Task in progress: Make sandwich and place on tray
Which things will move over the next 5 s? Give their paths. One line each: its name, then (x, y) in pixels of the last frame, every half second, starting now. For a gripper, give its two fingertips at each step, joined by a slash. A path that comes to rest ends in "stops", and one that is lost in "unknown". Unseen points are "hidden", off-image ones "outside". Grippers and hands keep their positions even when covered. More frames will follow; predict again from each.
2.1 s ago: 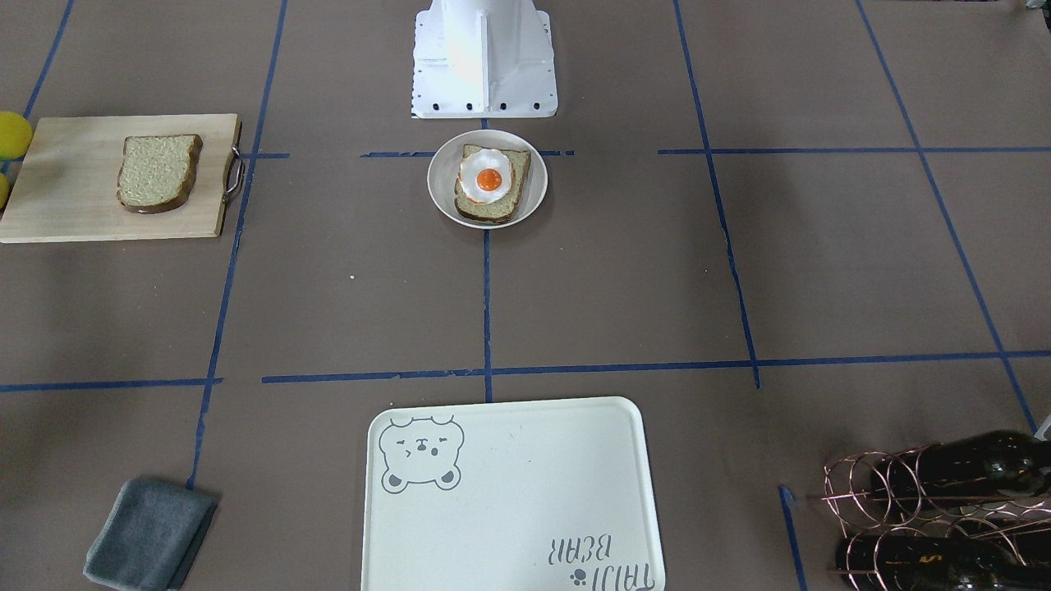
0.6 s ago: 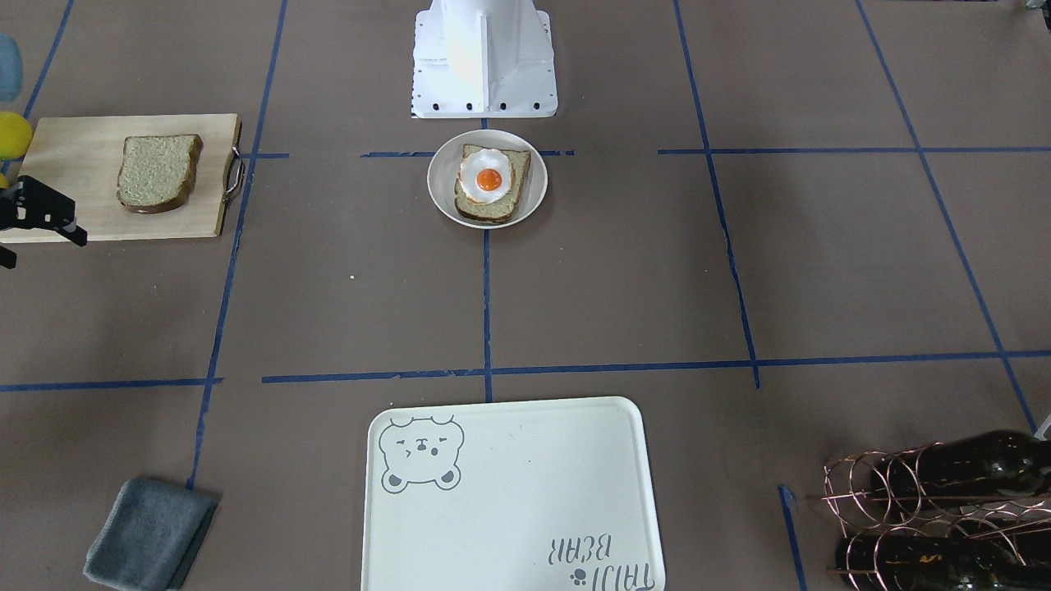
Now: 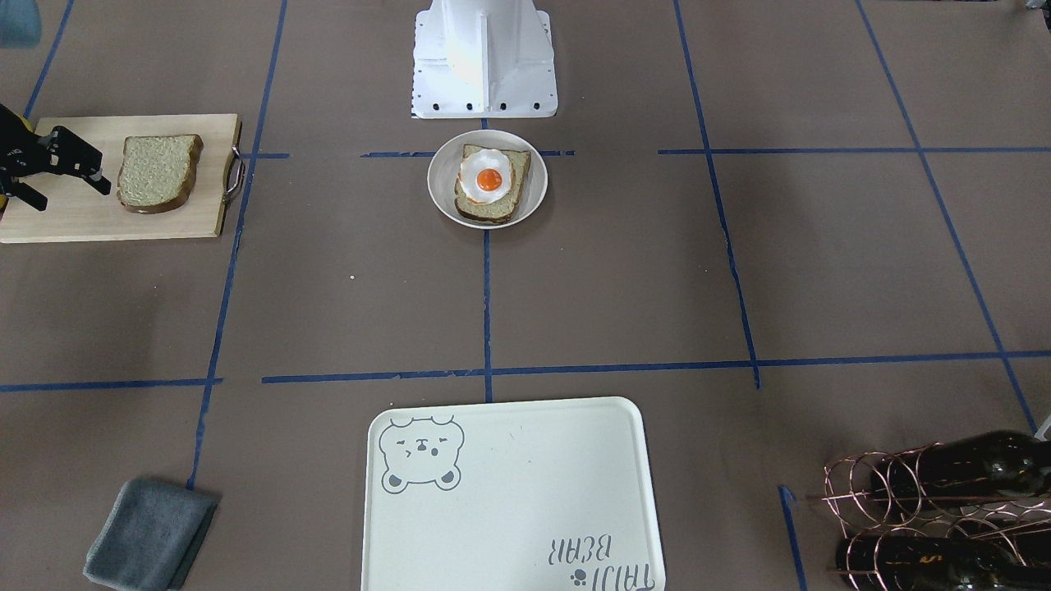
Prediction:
plain bread slice: (159, 172) (159, 172) (159, 172) (159, 172) (159, 172) (159, 172) (164, 172) (170, 171) (176, 169) (238, 170) (324, 170)
robot's right gripper: (107, 192)/(48, 206) (129, 175)/(74, 184) (146, 180)/(98, 187) (143, 174)/(101, 179) (135, 174)/(120, 176) (139, 173)/(112, 176) (138, 174)/(115, 177) (132, 175)/(125, 176) (141, 171)/(135, 173) (160, 164)/(157, 165) (244, 173)/(242, 174)

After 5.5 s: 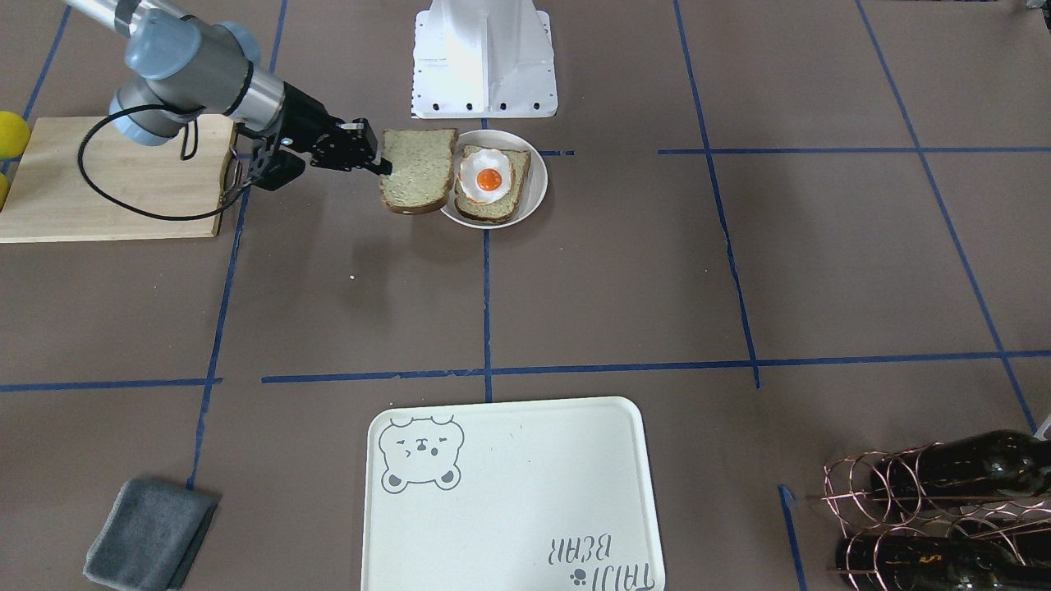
plain bread slice: (417, 171) (443, 172) (469, 173) (489, 174) stops
robot's left gripper: outside outside outside outside outside (1023, 244)/(966, 216) (849, 218)/(798, 199) (653, 190)/(605, 181) (597, 197)/(554, 193) (574, 190)/(544, 187) (559, 180)/(536, 177)
robot's right gripper: (394, 172)/(392, 173) (465, 166)/(463, 167) (464, 169)/(461, 169) (463, 171)/(457, 173) (462, 161)/(429, 172) (363, 208)/(319, 210) (292, 227)/(244, 230) (281, 232)/(232, 235) stops

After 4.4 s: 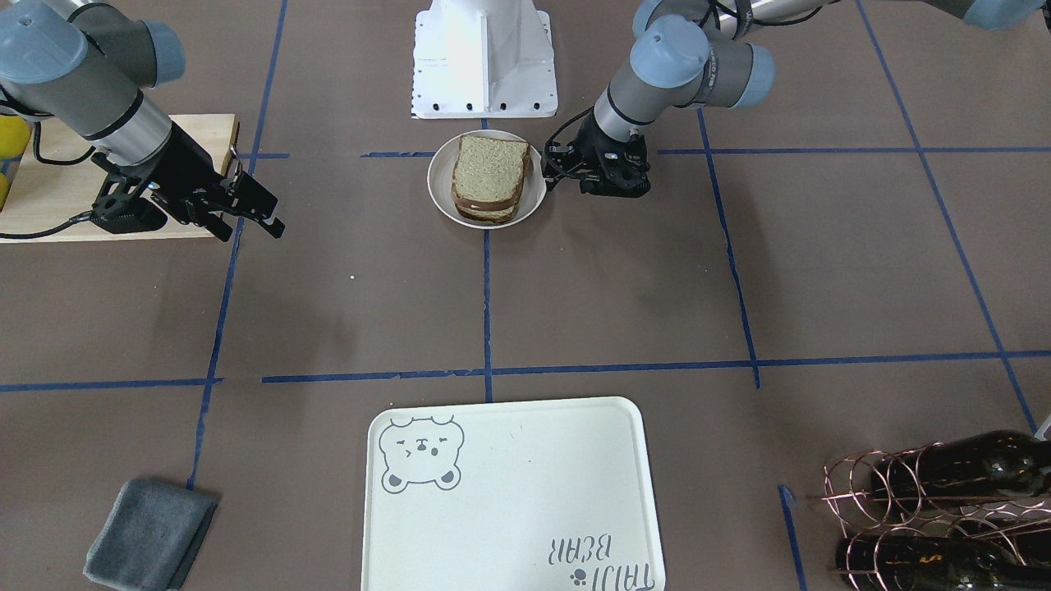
plain bread slice: (489, 174) (489, 174) (489, 174) (485, 175) (479, 176) (476, 199) (482, 270) (488, 342) (491, 399) (494, 453) (494, 491)
white round plate: (486, 179) (486, 179) (486, 179) (483, 181) (479, 182) (478, 206) (484, 279) (490, 352) (494, 409) (498, 461) (500, 497)
bread slice with fried egg: (491, 184) (491, 184) (491, 184) (487, 185) (482, 186) (480, 208) (486, 280) (493, 352) (496, 406) (499, 457) (499, 491)
robot's left gripper: (577, 191)/(545, 189) (560, 180)/(536, 178) (553, 179)/(536, 178) (545, 178)/(532, 177) (535, 174)/(532, 173) (529, 182)/(526, 182) (547, 227)/(545, 226) (551, 315)/(549, 316) (549, 391)/(546, 392) (541, 429)/(538, 431) (543, 440)/(541, 442)

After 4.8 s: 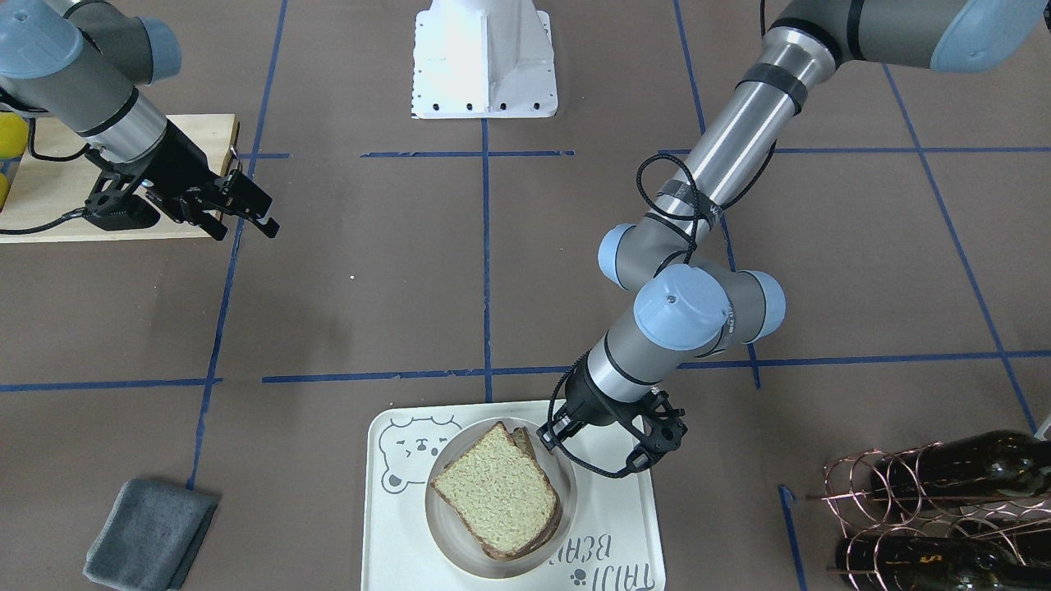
robot's left gripper: (546, 443)/(544, 444) (541, 432)/(528, 441) (586, 390)/(562, 402) (731, 314)/(707, 311) (938, 301)/(907, 290) outside outside outside stops
robot's right gripper: (275, 234)/(227, 237) (275, 234)/(227, 236) (261, 236)/(213, 238) (98, 257)/(41, 259) outside outside outside outside outside stops

